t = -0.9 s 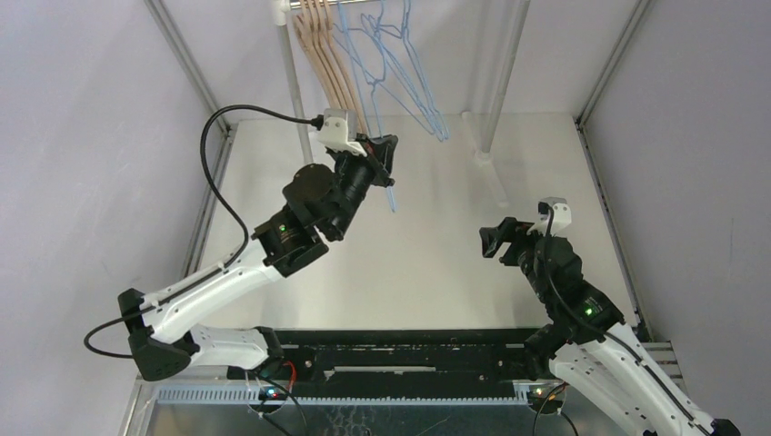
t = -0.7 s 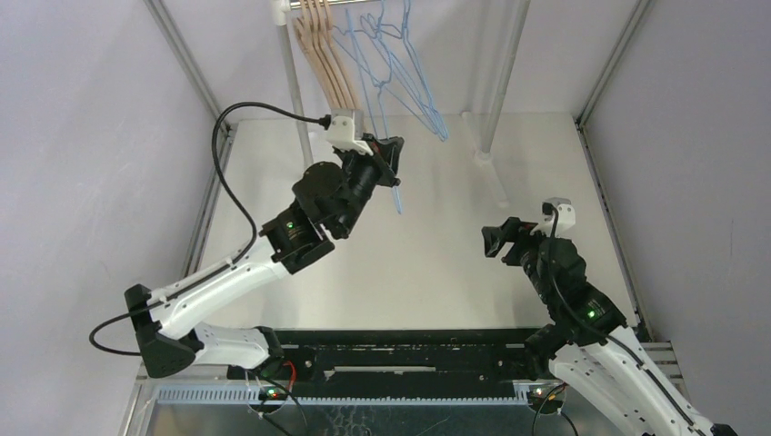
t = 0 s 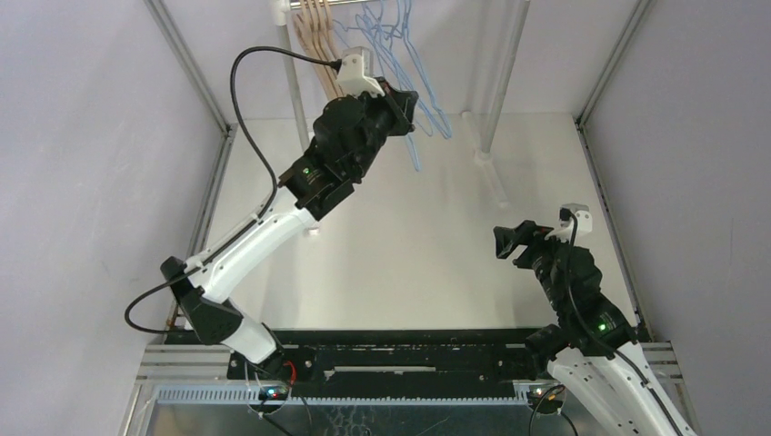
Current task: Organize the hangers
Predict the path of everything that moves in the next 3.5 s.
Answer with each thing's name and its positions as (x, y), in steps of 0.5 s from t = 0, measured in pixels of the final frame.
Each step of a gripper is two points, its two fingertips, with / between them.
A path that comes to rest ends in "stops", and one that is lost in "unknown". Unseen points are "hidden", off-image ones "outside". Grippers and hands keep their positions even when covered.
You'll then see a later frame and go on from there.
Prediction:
blue wire hanger: (388, 85) (382, 81) (379, 74) (377, 73) (377, 74) (372, 77) stops
robot's left gripper: (416, 93)/(416, 93) (405, 83)/(405, 83) (402, 73)/(402, 73) (392, 69)/(392, 69) (388, 77)/(398, 71) (383, 93)/(417, 82) (370, 130)/(409, 128) (369, 182)/(408, 189)

